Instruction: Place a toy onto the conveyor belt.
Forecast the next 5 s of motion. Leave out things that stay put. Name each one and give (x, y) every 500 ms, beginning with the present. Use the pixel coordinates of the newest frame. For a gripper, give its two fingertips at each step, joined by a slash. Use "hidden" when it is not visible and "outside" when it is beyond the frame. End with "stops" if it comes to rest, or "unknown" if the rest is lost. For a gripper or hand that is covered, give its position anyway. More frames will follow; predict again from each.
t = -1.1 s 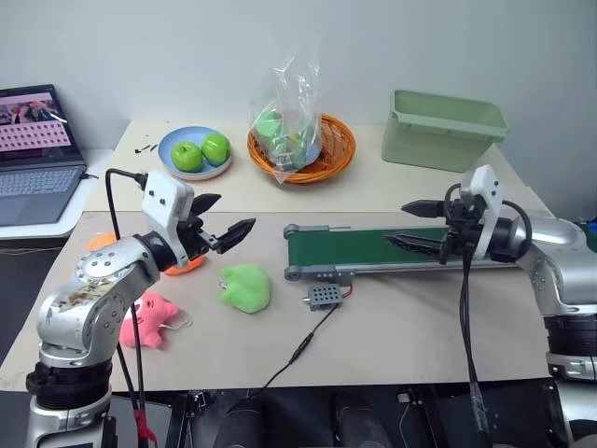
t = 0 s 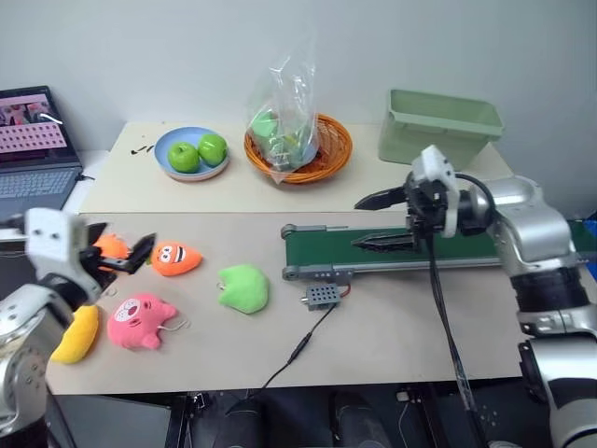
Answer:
yellow plush bee toy: (75, 329) (75, 329) (75, 329) (76, 329) (80, 324) (97, 304) (169, 234) (241, 163) (320, 193) (326, 202) (322, 243)
left gripper: (107, 224)/(156, 234) (53, 280)/(89, 268) (22, 341)/(38, 312) (49, 368)/(56, 335) (72, 348)/(77, 323) (90, 322)/(94, 306) (158, 251)/(162, 239) (225, 180)/(230, 172) (300, 193)/(307, 200) (317, 198)/(320, 202) (316, 241)/(312, 246)
right gripper: (354, 207)/(351, 244) (346, 204)/(346, 241) (350, 201)/(348, 236) (356, 189)/(351, 224) (365, 173)/(359, 210) (373, 172)/(366, 210) (384, 180)/(378, 218) (395, 188)/(390, 226) (415, 191)/(412, 232) (424, 194)/(416, 236) (417, 193)/(408, 238)

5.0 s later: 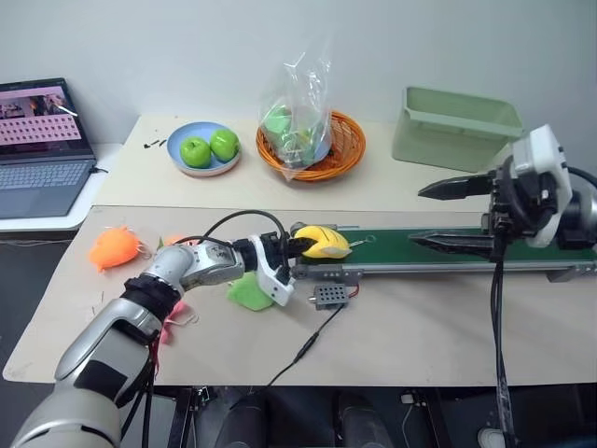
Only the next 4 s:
yellow plush bee toy: (322, 243) (316, 242) (330, 241) (363, 244) (408, 241) (459, 239) hidden hidden hidden
left gripper: (316, 241)/(312, 246) (312, 240)/(308, 246) (309, 230)/(300, 250) (300, 221)/(293, 254) (247, 218)/(258, 257) (226, 208)/(248, 244) (228, 197)/(254, 231) (230, 185)/(257, 219) (231, 174)/(260, 208)
right gripper: (417, 193)/(408, 238) (410, 197)/(401, 242) (408, 195)/(399, 241) (411, 191)/(401, 237) (418, 185)/(407, 227) (404, 180)/(395, 218) (393, 178)/(387, 216) stops

